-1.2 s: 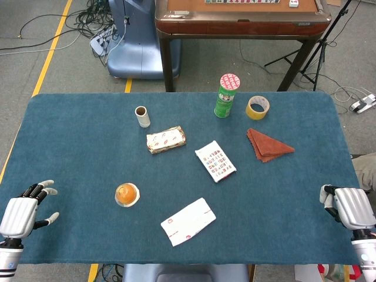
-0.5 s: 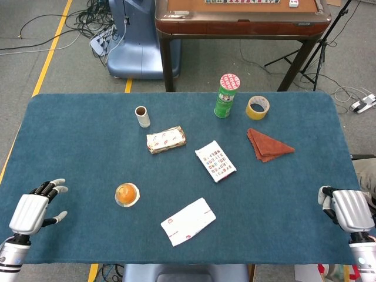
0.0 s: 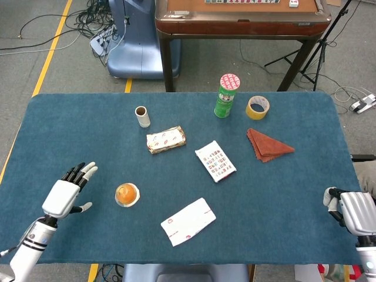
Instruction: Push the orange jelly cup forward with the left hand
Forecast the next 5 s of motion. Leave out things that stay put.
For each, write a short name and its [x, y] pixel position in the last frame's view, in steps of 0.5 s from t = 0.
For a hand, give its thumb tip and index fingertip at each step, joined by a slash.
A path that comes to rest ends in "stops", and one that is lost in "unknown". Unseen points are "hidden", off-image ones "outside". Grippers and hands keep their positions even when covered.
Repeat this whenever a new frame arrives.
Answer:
orange jelly cup: [127, 194] [127, 194] [127, 194] [131, 192] [137, 186] [143, 180] [151, 176] [157, 174] [159, 173] [159, 173] [165, 174]
left hand: [91, 204]/[97, 168] [100, 204]/[113, 170] [113, 199]/[126, 166] [121, 199]/[134, 163] [126, 190]/[139, 156] [133, 184]/[145, 150] [143, 181]/[154, 146] [149, 179]/[160, 145] [146, 176]/[158, 143] [145, 172]/[155, 139] [154, 175]/[167, 140]

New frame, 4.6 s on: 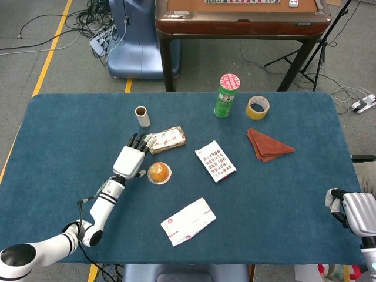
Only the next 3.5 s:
orange jelly cup: [159, 173] [167, 174] [174, 174] stops
left hand: [145, 172]/[155, 139] [156, 175]/[170, 141] [168, 179]/[183, 146] [166, 180]/[182, 149] [131, 182]/[143, 149] [88, 196]/[93, 160] [57, 215]/[56, 177] [51, 220]/[50, 183]
right hand: [337, 199]/[328, 204] [338, 199]/[329, 204] [339, 199]/[330, 204] [341, 200]/[331, 205] [341, 199]/[332, 204] [343, 197]/[334, 201] [348, 195]/[338, 198] [350, 193]/[340, 197]

